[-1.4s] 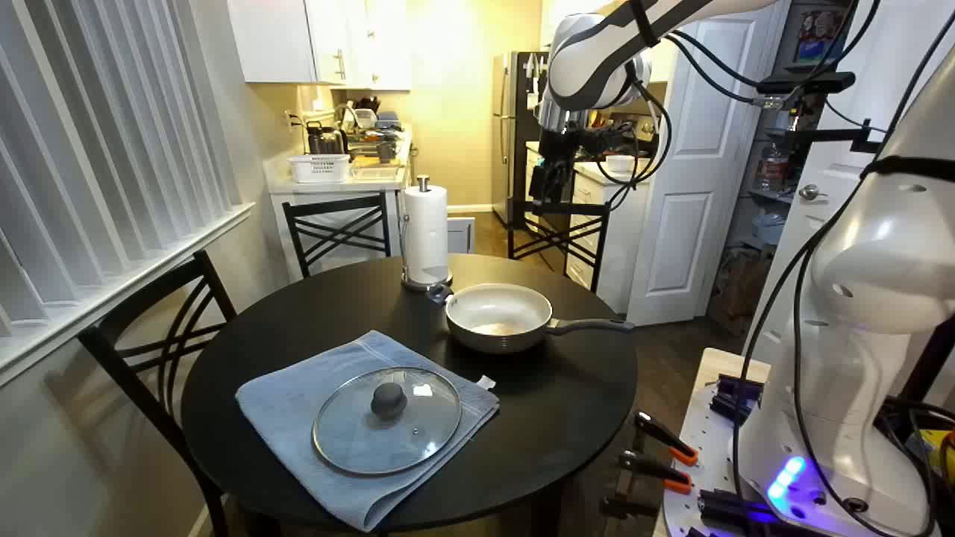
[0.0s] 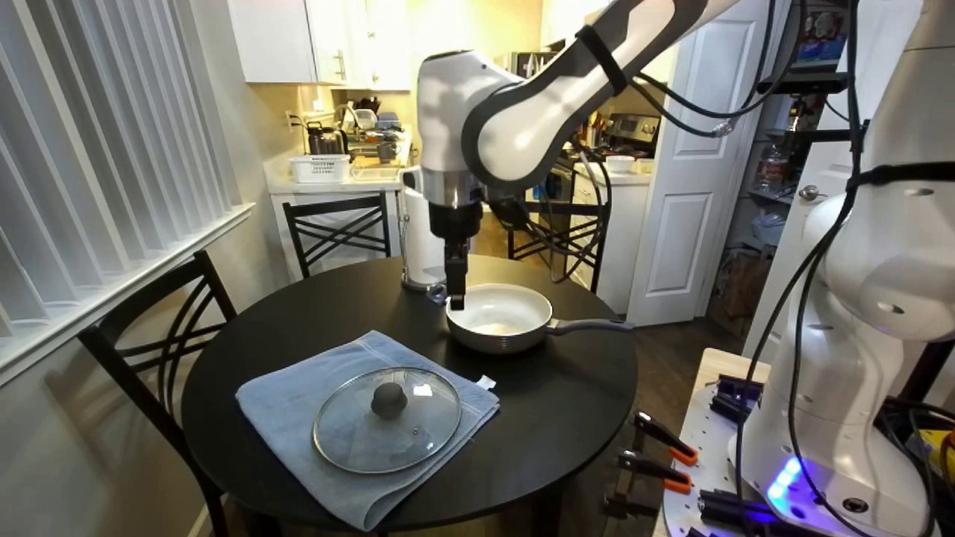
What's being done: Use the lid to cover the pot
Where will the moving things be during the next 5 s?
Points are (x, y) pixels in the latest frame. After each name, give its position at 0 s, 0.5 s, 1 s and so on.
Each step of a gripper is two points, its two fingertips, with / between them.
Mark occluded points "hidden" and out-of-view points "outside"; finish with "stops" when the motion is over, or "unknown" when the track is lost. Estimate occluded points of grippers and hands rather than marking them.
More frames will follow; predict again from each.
gripper: (457, 278)/(457, 308) (425, 328)/(429, 362) (398, 339)/(397, 370) (386, 377)/(385, 410) (381, 380)/(378, 412) (386, 375)/(382, 407) (387, 375)/(384, 406) (394, 373)/(392, 404) (394, 380)/(393, 412) stops

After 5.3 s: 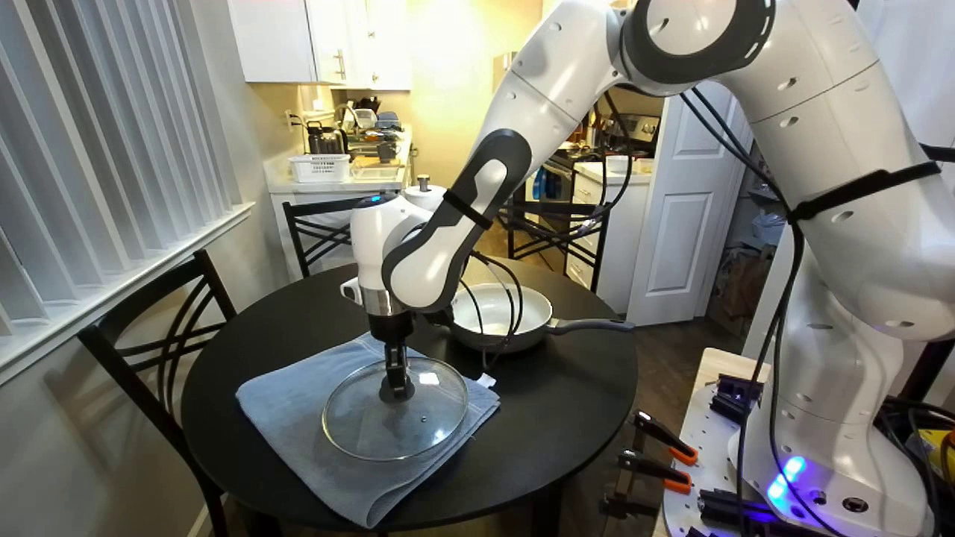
glass lid with dark knob: (395, 406) (415, 344) (442, 315) (470, 288) (490, 285) (500, 297) (499, 302) stops
gripper: (401, 376)/(401, 395) (420, 315)/(419, 332) (455, 276)/(450, 289) (486, 250)/(477, 260) (499, 268)/(488, 277) (510, 278)/(498, 286) (509, 288)/(495, 295) (503, 287)/(489, 294) (504, 288)/(490, 295) stops

